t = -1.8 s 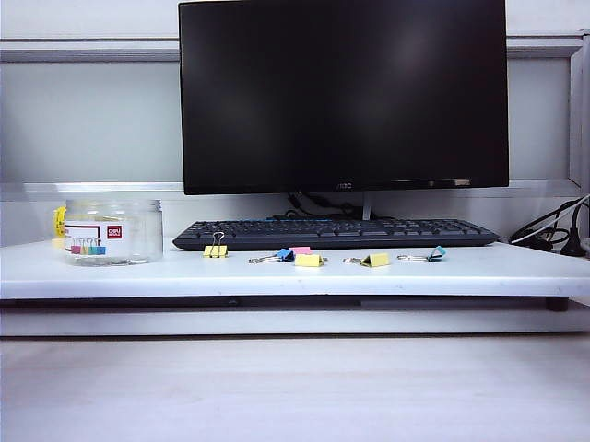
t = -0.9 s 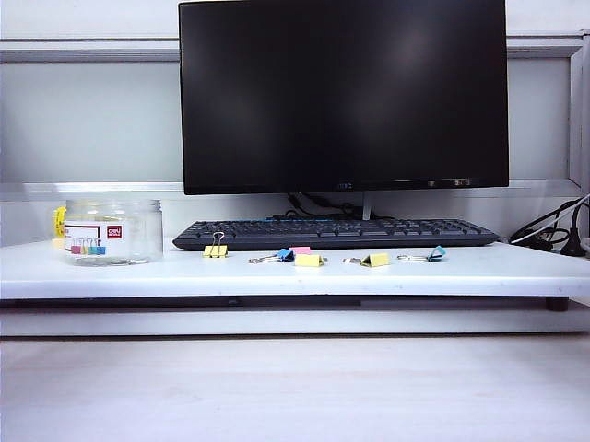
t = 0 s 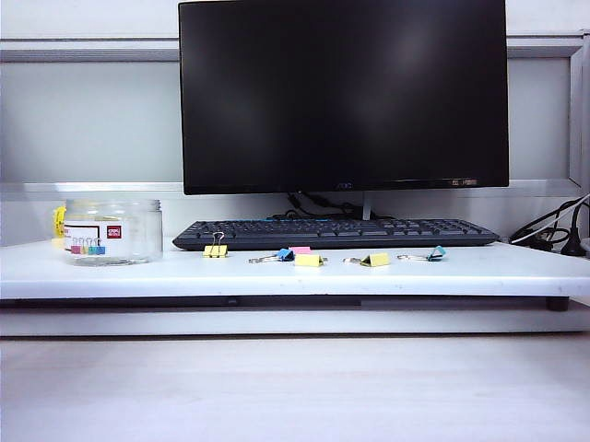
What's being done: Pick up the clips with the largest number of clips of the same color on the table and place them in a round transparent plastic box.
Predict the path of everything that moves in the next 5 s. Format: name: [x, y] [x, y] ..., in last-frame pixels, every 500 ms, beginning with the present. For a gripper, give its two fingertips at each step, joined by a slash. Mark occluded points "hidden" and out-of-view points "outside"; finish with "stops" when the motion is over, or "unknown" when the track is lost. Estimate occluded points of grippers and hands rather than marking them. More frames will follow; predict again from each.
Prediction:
robot's left gripper: outside outside outside [106, 104]/[134, 70] [228, 194]/[264, 182] [274, 201]/[327, 193] [285, 245]/[352, 232] [303, 247]/[370, 233] [290, 257]/[353, 255] [282, 258]/[343, 254] [295, 261]/[356, 253]

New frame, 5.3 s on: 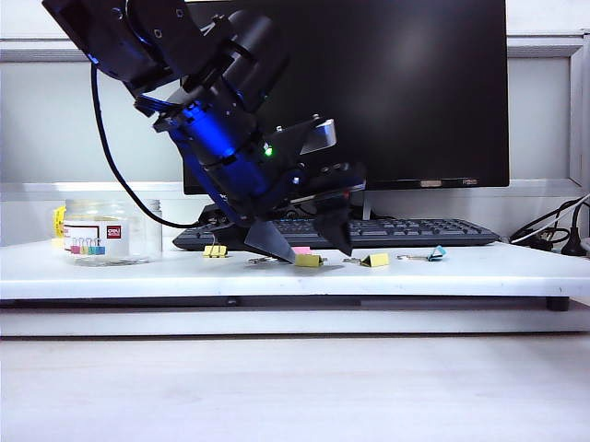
yellow binder clip: [310, 261] [318, 261] [327, 262] [334, 263] [341, 263] [341, 263] [340, 263] [335, 264] [328, 264] [300, 259] [268, 239]
robot's left gripper: [301, 263]/[353, 256] [317, 267]/[373, 262] [314, 271]/[357, 268] [330, 274]/[373, 267] [325, 280]/[375, 272] [323, 283]/[372, 275] [323, 285]/[361, 281] [329, 286]/[348, 284] [323, 273]/[342, 273] [299, 263]/[316, 265] [269, 235]/[285, 237]

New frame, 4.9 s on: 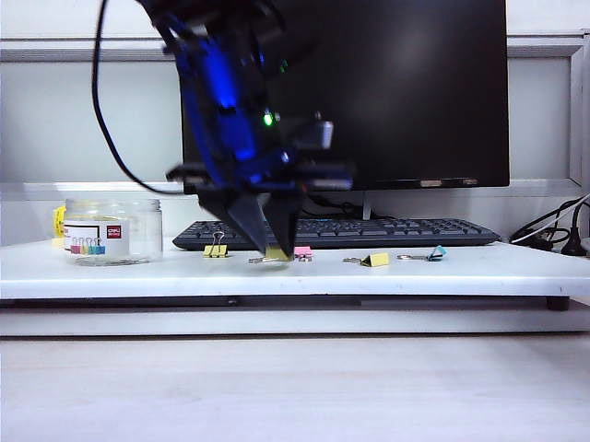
yellow binder clip: [277, 254] [242, 199] [153, 168] [104, 177] [120, 205] [136, 250] [140, 255] stops
robot's left gripper: [275, 251]/[291, 253] [240, 196]/[255, 197] [153, 165]/[168, 167] [104, 174]/[119, 176] [115, 192]/[131, 193] [114, 194]/[137, 196] [211, 155]/[234, 151] [341, 182]/[367, 177] [359, 209]/[388, 201] [354, 204]/[385, 199] [375, 222]/[405, 212]

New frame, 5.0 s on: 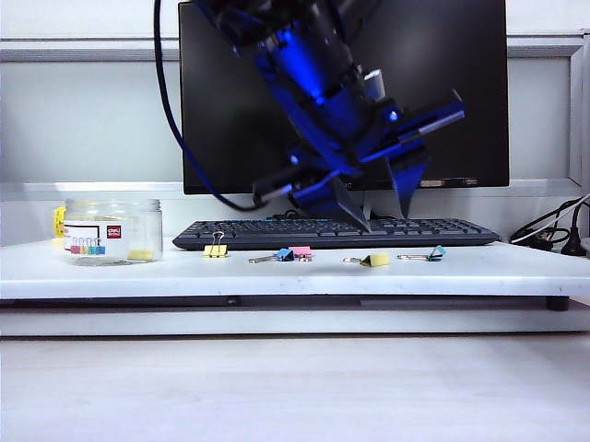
yellow binder clip: [372, 261] [372, 261] [372, 261] [374, 261] [357, 259] [350, 258] stops
robot's left gripper: [376, 225]/[406, 214] [366, 264]/[418, 243] [365, 266]/[409, 250] [364, 273]/[407, 261] [351, 275]/[378, 271] [325, 273]/[351, 273] [286, 258]/[312, 262] [295, 217]/[320, 221] [279, 199]/[300, 202] [232, 225]/[252, 227] [230, 158]/[249, 156]
robot's right gripper: outside outside outside outside outside outside outside outside outside [582, 129]/[583, 129] [588, 121]/outside

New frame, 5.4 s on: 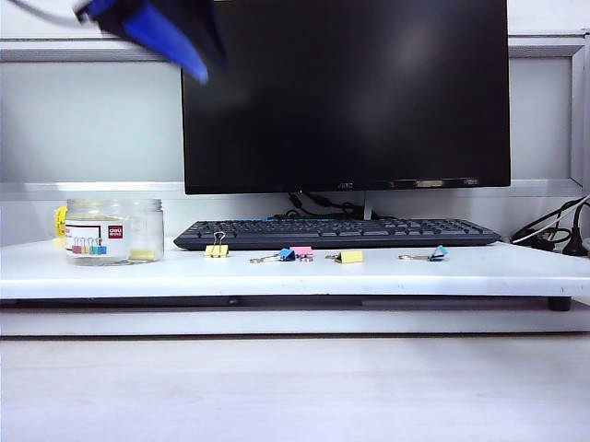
robot's left gripper: [212, 73]/[231, 66] [180, 93]/[200, 85] [187, 103]/[206, 95] [189, 99]/[209, 92] [183, 106]/[203, 99] [172, 111]/[192, 106] [175, 108]/[195, 102] stops
robot's right gripper: outside [556, 9]/[557, 10] [482, 97]/[487, 101] [419, 126]/[430, 138] [359, 164]/[394, 192] [346, 176]/[381, 202] [314, 193]/[349, 215] [327, 224]/[364, 230] [331, 250]/[368, 252] [322, 241]/[357, 238] [325, 247]/[361, 241]

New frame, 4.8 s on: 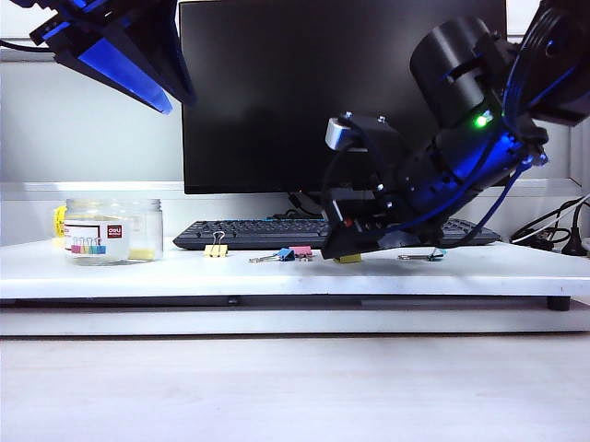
yellow binder clip: [347, 257] [347, 257] [347, 257] [347, 257] [347, 257] [348, 257] [331, 235] [279, 182] [224, 146] [180, 120] [161, 110]
robot's left gripper: [176, 108]/[196, 102] [175, 109]/[195, 103] [172, 112]/[192, 107] [168, 116]/[188, 111] [166, 118]/[186, 113] [166, 119]/[185, 113] [162, 98]/[181, 91] [128, 72]/[149, 67] [101, 58]/[122, 54] outside outside
robot's right gripper: [325, 256]/[361, 251] [323, 258]/[359, 251] [331, 263]/[357, 258] [334, 269]/[360, 264] [336, 271]/[361, 268] [341, 270]/[358, 269] [314, 252]/[329, 253] [273, 185]/[287, 188] [190, 132]/[206, 137] [163, 116]/[180, 122] [141, 104]/[159, 111]

